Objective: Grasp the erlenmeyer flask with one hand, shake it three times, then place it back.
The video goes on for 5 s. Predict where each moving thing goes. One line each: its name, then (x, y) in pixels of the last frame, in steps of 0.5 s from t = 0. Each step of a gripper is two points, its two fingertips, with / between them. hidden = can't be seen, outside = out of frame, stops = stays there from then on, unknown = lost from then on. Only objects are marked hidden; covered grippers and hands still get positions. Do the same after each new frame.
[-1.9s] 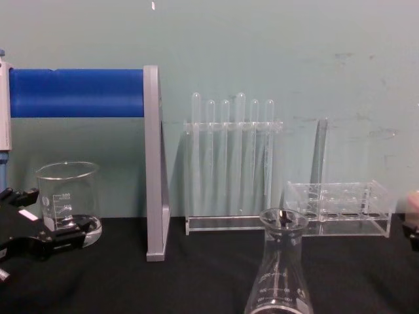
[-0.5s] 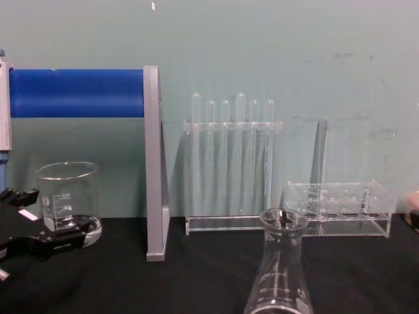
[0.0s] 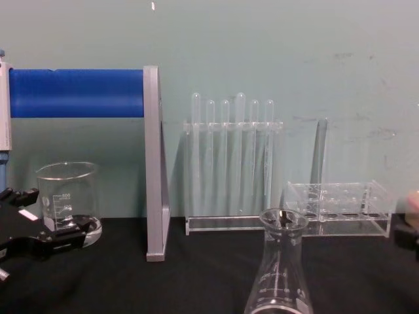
glass erlenmeyer flask: (280, 286) (280, 286) (280, 286) (280, 286) (280, 286) (280, 286) (280, 286) (280, 286) (278, 286) (278, 286) (275, 256)
robot's right gripper: (399, 232)/outside (362, 258)/(390, 215) (317, 267)/(342, 226) (280, 263)/(307, 224) (258, 260)/(285, 224) (254, 259)/(283, 223) (255, 259)/(283, 223) (256, 256)/(281, 224) (262, 247)/(275, 231) (262, 247)/(275, 231) (258, 229)/(272, 214)

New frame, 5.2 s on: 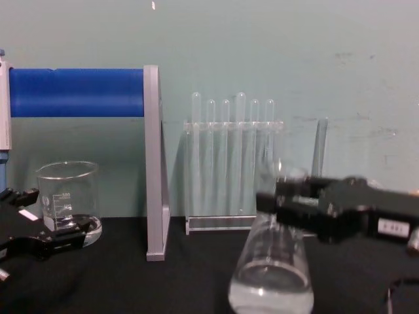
glass erlenmeyer flask: (274, 245) (317, 190) (352, 188) (333, 195) (240, 206) (273, 201) (376, 187) (374, 187) (300, 188) (301, 184) (392, 177)
robot's right gripper: (261, 195)/(277, 182) (309, 135)/(332, 130) (346, 135)/(371, 130) (333, 139)/(358, 134) (224, 151)/(247, 142) (231, 148)/(254, 139) (376, 133)/(402, 128) (403, 134)/outside (272, 140)/(296, 133) (272, 131)/(296, 124) (414, 127)/outside

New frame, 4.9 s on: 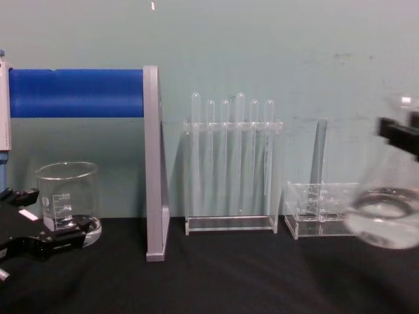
glass erlenmeyer flask: (392, 177) (394, 178) (303, 183) (262, 184) (357, 179) (412, 181) (342, 186) (267, 193) (260, 197) (262, 219) (263, 244)
robot's right gripper: (389, 125)/(415, 120) outside (291, 131)/(315, 125) (231, 132)/(255, 124) (347, 124)/(371, 120) outside (342, 135)/(366, 130) (244, 142)/(266, 135) (246, 144)/(268, 137) (251, 162)/(272, 154) (248, 196)/(267, 186)

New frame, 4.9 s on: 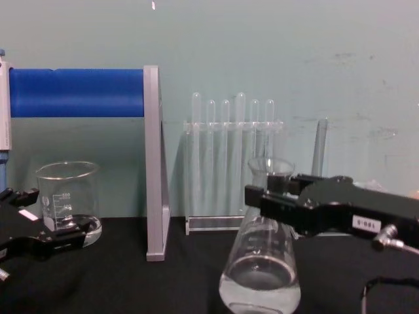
glass erlenmeyer flask: (263, 240) (261, 260) (260, 271) (261, 277) (262, 281) (259, 285) (258, 285) (260, 285) stops
robot's right gripper: (249, 190)/(268, 180) (246, 215)/(264, 203) (243, 228)/(261, 214) (244, 233)/(262, 219) (244, 240)/(261, 225) (241, 245)/(258, 230) (240, 245)/(257, 230) (240, 245)/(257, 230) (234, 249)/(262, 225) (231, 254)/(268, 222) (234, 255)/(272, 222)

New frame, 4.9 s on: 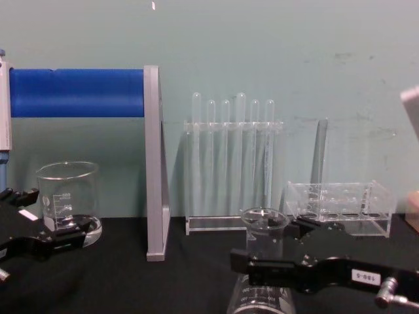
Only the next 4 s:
robot's right gripper: (232, 255)/(269, 223) (257, 269)/(292, 233) (327, 269)/(363, 237) (362, 241)/(409, 224) (350, 243)/(399, 230) stops

